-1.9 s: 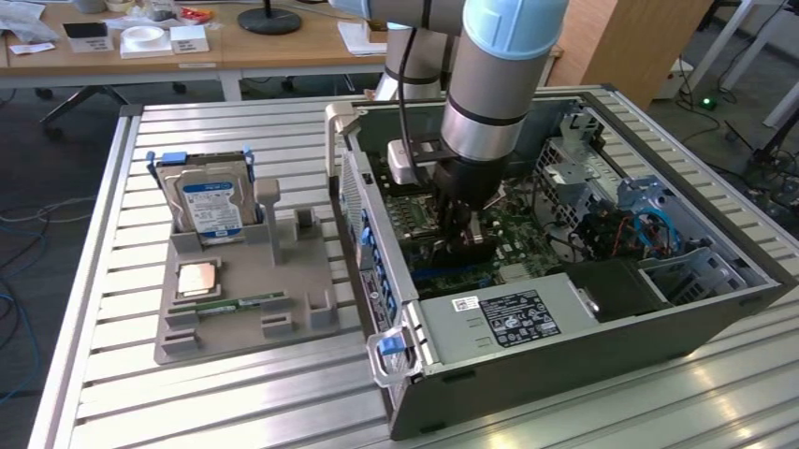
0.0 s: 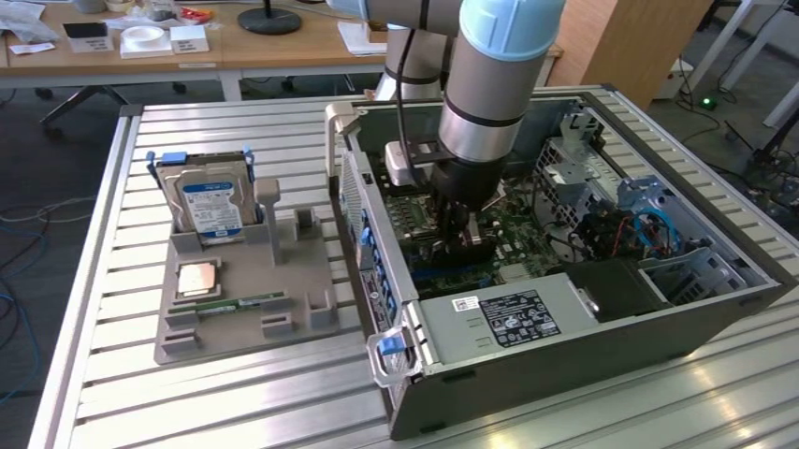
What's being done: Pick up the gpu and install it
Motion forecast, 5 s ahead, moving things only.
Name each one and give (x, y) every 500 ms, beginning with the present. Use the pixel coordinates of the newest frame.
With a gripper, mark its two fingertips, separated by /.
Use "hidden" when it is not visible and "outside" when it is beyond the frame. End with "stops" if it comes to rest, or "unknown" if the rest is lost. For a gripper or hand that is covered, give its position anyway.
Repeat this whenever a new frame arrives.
gripper: (441, 248)/(445, 258) (441, 248)/(445, 258) (441, 249)/(445, 259) (441, 249)/(445, 259) (440, 248)/(445, 260) (439, 242)/(447, 264) (440, 236)/(449, 261) (443, 224)/(453, 250) (446, 213)/(456, 238) (448, 203)/(459, 229) (448, 203)/(459, 228)

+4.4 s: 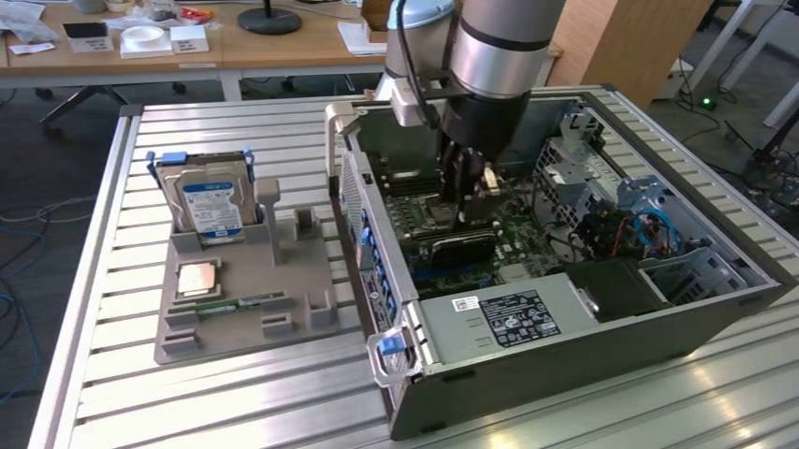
gripper: (448, 204)/(459, 230) (448, 203)/(459, 228) (448, 203)/(459, 228) (448, 202)/(459, 227) (448, 201)/(459, 227) (449, 201)/(460, 227) (454, 200)/(465, 226) (456, 195)/(467, 220) stops

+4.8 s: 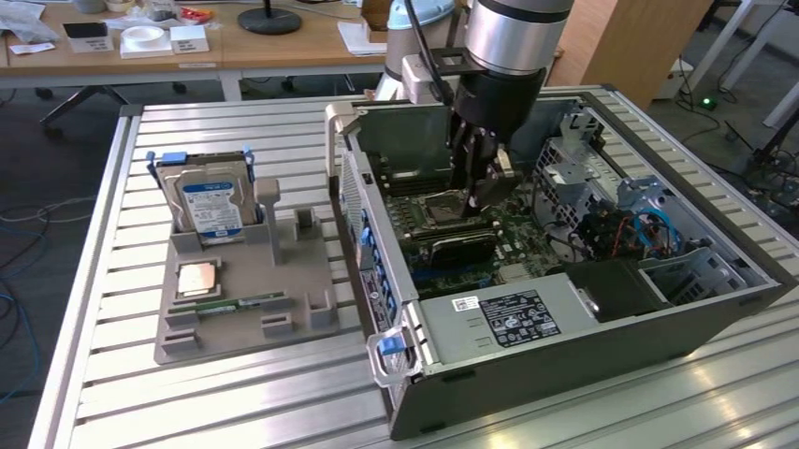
gripper: (457, 190)/(468, 216) (457, 190)/(468, 216) (458, 195)/(466, 212) (461, 201)/(463, 206) (462, 204)/(462, 204) (462, 204)/(462, 204) (460, 201)/(461, 201) (458, 200)/(458, 200) (456, 205)/(456, 205) stops

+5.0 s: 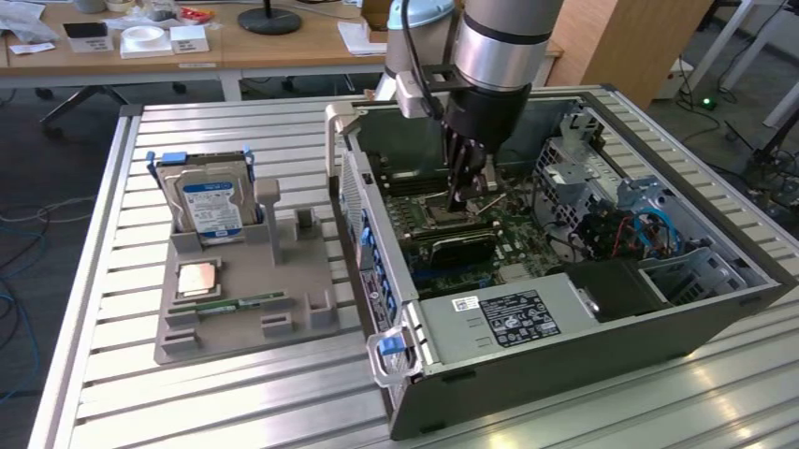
gripper: (455, 209)/(455, 210) (454, 213)/(454, 213) (453, 215)/(453, 215) (452, 218)/(452, 218) (451, 222)/(451, 223) (450, 223)/(450, 224) (448, 228)/(449, 228) (447, 230)/(448, 230) stops

